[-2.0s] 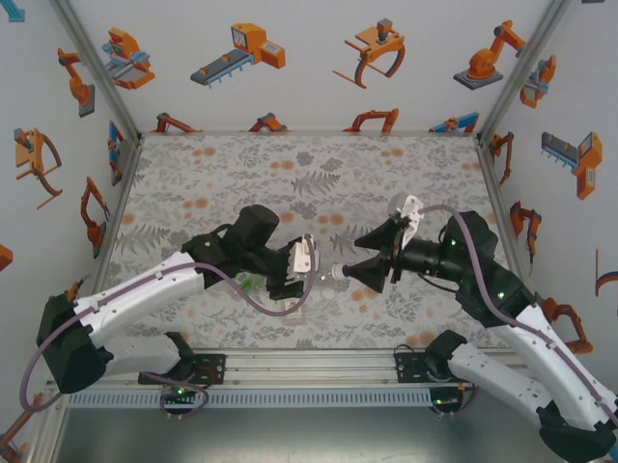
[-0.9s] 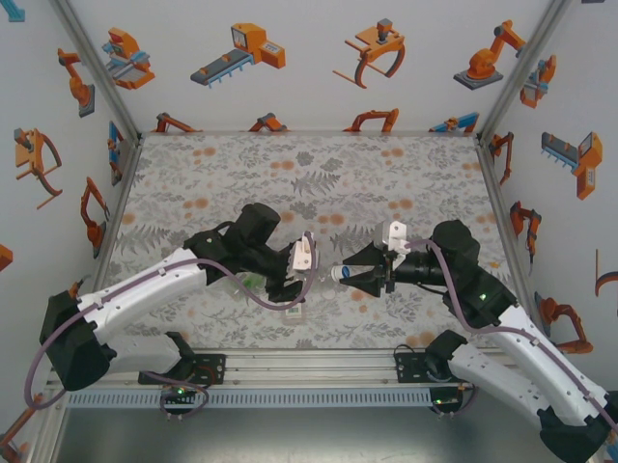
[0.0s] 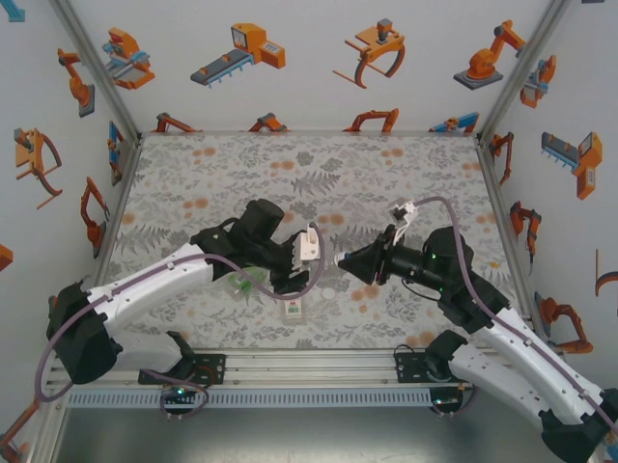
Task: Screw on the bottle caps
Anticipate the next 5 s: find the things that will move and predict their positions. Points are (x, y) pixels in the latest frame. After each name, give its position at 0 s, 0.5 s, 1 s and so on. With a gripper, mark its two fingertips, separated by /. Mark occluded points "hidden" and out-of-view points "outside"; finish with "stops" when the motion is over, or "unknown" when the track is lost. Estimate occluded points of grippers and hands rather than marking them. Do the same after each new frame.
clear round plastic bottle: (312, 261) (320, 255) (314, 266) (312, 271) (314, 265) (316, 257) (321, 251) (319, 262) (313, 278) stops
blue and white bottle cap: (342, 259) (351, 251) (347, 265) (345, 273) (346, 264) (347, 252) (353, 243) (351, 260) (345, 280) stops
robot's left gripper: (319, 262)/(319, 284) (325, 252)/(327, 275) (321, 264)/(321, 287) (322, 273)/(318, 296) (322, 276)/(318, 299) (324, 258)/(326, 280) (327, 247)/(333, 269) (328, 262)/(329, 285) (321, 283)/(317, 305) stops
robot's right gripper: (345, 245)/(351, 240) (361, 232)/(369, 240) (345, 257)/(354, 237) (344, 280)/(345, 257) (343, 278)/(343, 262) (347, 237)/(354, 233) (363, 224)/(370, 231) (349, 224)/(361, 221) (349, 278)/(353, 251) (342, 286)/(343, 266) (341, 283)/(342, 265)

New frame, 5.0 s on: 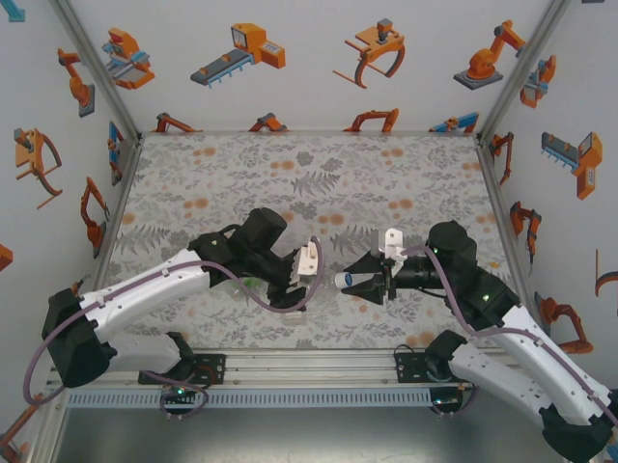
clear round plastic bottle: (312, 279) (311, 276) (312, 258) (316, 252) (328, 243) (339, 231) (347, 218) (355, 205) (359, 200) stops
blue and white bottle cap: (344, 280) (343, 277) (341, 252) (343, 243) hidden hidden hidden hidden hidden hidden hidden
robot's left gripper: (320, 281)/(317, 303) (318, 278)/(316, 300) (312, 256)/(315, 278) (313, 249)/(319, 271) (299, 222)/(314, 256) (238, 206)/(265, 223) (228, 216)/(256, 224) (210, 221)/(240, 221) (221, 226)/(249, 223) (228, 225)/(254, 225) (228, 227)/(255, 225)
robot's right gripper: (341, 283)/(342, 265) (339, 270)/(342, 258) (347, 233)/(354, 237) (354, 226)/(359, 233) (357, 214)/(366, 218) (355, 189)/(366, 189) (355, 160)/(366, 159) (355, 162)/(365, 161) (354, 163)/(364, 162) (356, 164)/(368, 163) (357, 157)/(371, 156)

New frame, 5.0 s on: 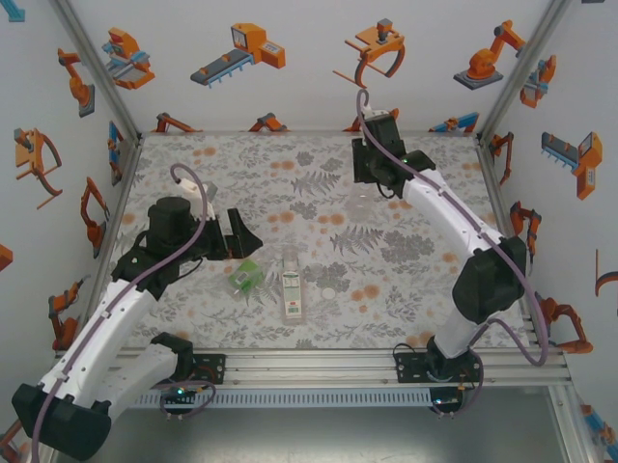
clear bottle with green and white label: (292, 286) (292, 286) (292, 286) (292, 285) (292, 283) (292, 282) (289, 269) (280, 240) (270, 210) (267, 214) (267, 215)
robot's left gripper: (228, 227)/(255, 225) (247, 235)/(275, 236) (263, 262)/(297, 260) (276, 280)/(311, 278) (286, 292)/(314, 289) (286, 295)/(307, 291) (285, 267)/(304, 266) (254, 228)/(270, 232) (262, 220)/(276, 234) (258, 222)/(271, 238) (258, 221)/(271, 237)
robot's right gripper: (357, 157)/(371, 156) (367, 168)/(382, 166) (384, 198)/(398, 196) (387, 201)/(402, 199) (389, 202)/(404, 199) (393, 201)/(408, 199) (378, 202)/(392, 200) (333, 209)/(345, 207) (320, 224)/(332, 221) (316, 241)/(328, 239) (321, 267)/(337, 265)

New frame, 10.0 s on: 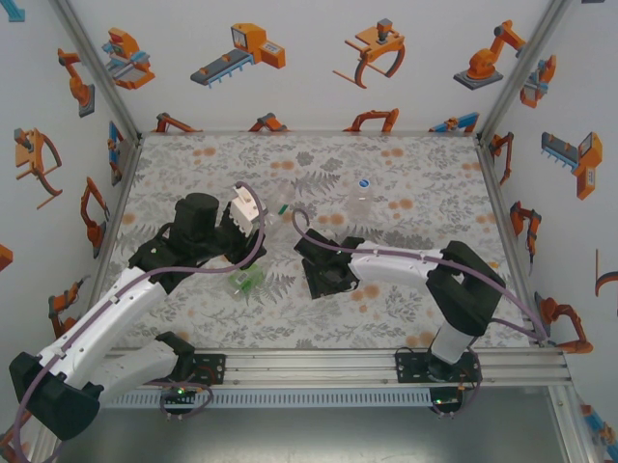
clear bottle with green and white label: (269, 213) (269, 213) (269, 213) (269, 213) (268, 212) (268, 212) (268, 212) (270, 215) (272, 217) (273, 220) (279, 239)
translucent white bottle cap: (328, 293) (328, 293) (332, 293) (341, 293) (341, 293) (341, 293) (341, 293) (341, 289) (341, 285) (341, 282) (338, 279)
robot's left gripper: (258, 222)/(272, 238) (258, 222)/(271, 238) (258, 222)/(271, 237) (258, 222)/(271, 237) (257, 221)/(270, 236) (257, 221)/(271, 236) (257, 221)/(271, 237) (257, 221)/(271, 237) (258, 222)/(271, 237) (266, 227)/(277, 244) (276, 249)/(281, 269)
robot's right gripper: (313, 281)/(330, 277) (317, 281)/(324, 279) (330, 275)/(338, 277) (348, 270)/(360, 274) (329, 269)/(346, 268) (329, 276)/(346, 274) (329, 279)/(345, 277) (330, 281)/(343, 278) (328, 271)/(341, 269) (333, 261)/(346, 256) (330, 269)/(338, 256)

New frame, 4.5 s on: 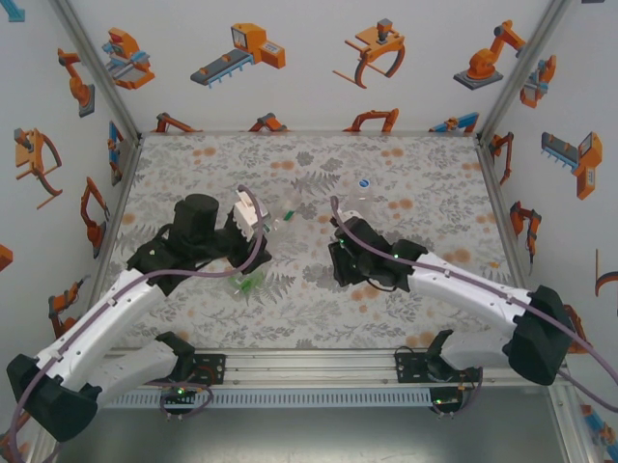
clear bottle with green and white label: (273, 220) (279, 239) (286, 259) (290, 275) (289, 278) (287, 281) (286, 283) (281, 281) (279, 278) (279, 275) (280, 272)
translucent white bottle cap: (341, 282) (338, 279) (335, 276) (331, 274) (326, 277) (323, 280) (321, 282) (313, 281) (309, 277) (309, 272) (310, 268)
robot's left gripper: (265, 227)/(277, 244) (275, 248)/(281, 269) (281, 267)/(281, 290) (281, 271)/(281, 293) (283, 275)/(282, 297) (282, 278)/(280, 300) (280, 281)/(279, 303) (274, 282)/(273, 304) (269, 277)/(270, 299) (271, 273)/(272, 295) (272, 269)/(274, 291)
robot's right gripper: (333, 261)/(346, 256) (330, 268)/(338, 256) (327, 284)/(329, 266) (323, 277)/(324, 259) (317, 281)/(317, 262) (315, 286)/(314, 268) (311, 289)/(309, 271) (304, 274)/(310, 262) (311, 254)/(320, 260) (314, 248)/(323, 254) (316, 245)/(324, 251)

